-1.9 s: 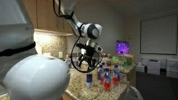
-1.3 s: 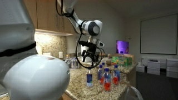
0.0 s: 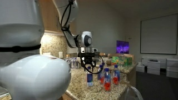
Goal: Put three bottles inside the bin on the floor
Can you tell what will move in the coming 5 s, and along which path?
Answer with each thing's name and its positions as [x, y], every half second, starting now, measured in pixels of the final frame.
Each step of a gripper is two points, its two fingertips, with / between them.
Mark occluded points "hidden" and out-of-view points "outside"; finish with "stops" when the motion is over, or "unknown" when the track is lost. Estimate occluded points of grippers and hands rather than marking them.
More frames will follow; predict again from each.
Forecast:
Fiji water bottle with blue cap: [90, 77] [92, 75] [94, 73] [100, 63] [109, 54] [116, 54] [126, 68] [130, 91] [130, 98] [125, 96] [125, 96]
Fiji water bottle with blue cap: [101, 75] [101, 75] [101, 75] [105, 75] [108, 79] stops
Fiji water bottle with blue cap: [116, 76] [116, 76] [116, 76] [116, 76] [119, 76] stops
gripper: [93, 71]/[85, 71] [92, 69]/[89, 69] [95, 67]/[91, 68] [102, 56]/[99, 55] [113, 46]/[110, 46] [119, 46]/[115, 45] [133, 58]/[129, 57] [136, 81]/[132, 79] [137, 91]/[133, 89] [128, 89]/[126, 87] [128, 89]/[126, 87]

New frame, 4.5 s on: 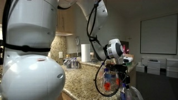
Fiji water bottle with blue cap: [125, 96] [125, 96] [128, 98] hidden hidden hidden hidden hidden hidden hidden hidden
gripper: [128, 88]/[126, 87] [128, 89]/[126, 87] [132, 90]/[130, 88] [133, 91]/[128, 86] [130, 84]/[125, 79] [124, 68]/[120, 65] [122, 63]/[118, 59] [112, 65]/[108, 61] [111, 61]/[106, 59] [110, 67]/[103, 64] [111, 67]/[103, 66]

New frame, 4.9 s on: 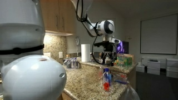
Fiji water bottle with blue cap: [107, 80] [107, 80] [107, 80] [106, 80] [106, 79] [115, 79] [121, 86] [127, 95] [131, 99] [132, 99] [129, 98]
gripper: [112, 66]/[104, 65] [109, 71]/[102, 69] [111, 71]/[103, 69] [109, 74]/[105, 72] [109, 71]/[106, 70] [116, 70]/[113, 69] [126, 77]/[123, 75] [131, 88]/[128, 86] [135, 93]/[131, 91] [134, 94]/[130, 92] [131, 88]/[127, 86]

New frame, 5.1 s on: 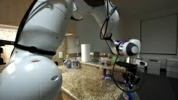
Fiji water bottle with blue cap: [103, 71] [103, 71] [103, 71] [103, 71] [103, 71] [103, 71] [101, 72] [99, 72] [98, 72] stops
gripper: [131, 89]/[127, 87] [133, 94]/[129, 91] [135, 95]/[129, 91] [137, 90]/[127, 85] [124, 75]/[117, 71] [111, 68]/[105, 65] [106, 66]/[101, 63] [104, 60]/[99, 58] [108, 65]/[103, 62] [108, 74]/[103, 71] [110, 74]/[104, 72]

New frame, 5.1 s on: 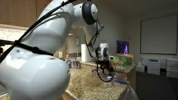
Fiji water bottle with blue cap: [109, 80] [108, 80] [108, 80] [105, 79] [103, 79] [102, 79] [100, 79] [103, 76] [111, 70] [121, 73] [131, 80]
gripper: [110, 75]/[104, 73] [110, 77]/[103, 75] [111, 77]/[104, 75] [108, 77]/[101, 75] [106, 77]/[100, 75] [106, 77]/[101, 75] [106, 78]/[103, 77] [109, 74]/[107, 74] [117, 64]/[114, 64] [129, 69]/[125, 69] [141, 73]/[137, 72]

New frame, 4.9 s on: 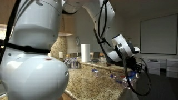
Fiji water bottle with blue cap: [131, 79] [136, 84] [135, 92] [136, 98] [134, 99] [130, 99] [129, 98] [131, 99] [132, 99] stops
gripper: [140, 73]/[136, 72] [147, 75]/[143, 74] [145, 85]/[141, 83] [150, 93]/[145, 91] [149, 97]/[146, 94] [143, 98]/[140, 95] [144, 96]/[141, 93] outside/[144, 97] outside/[148, 99] outside/[141, 97] [144, 94]/[140, 92]

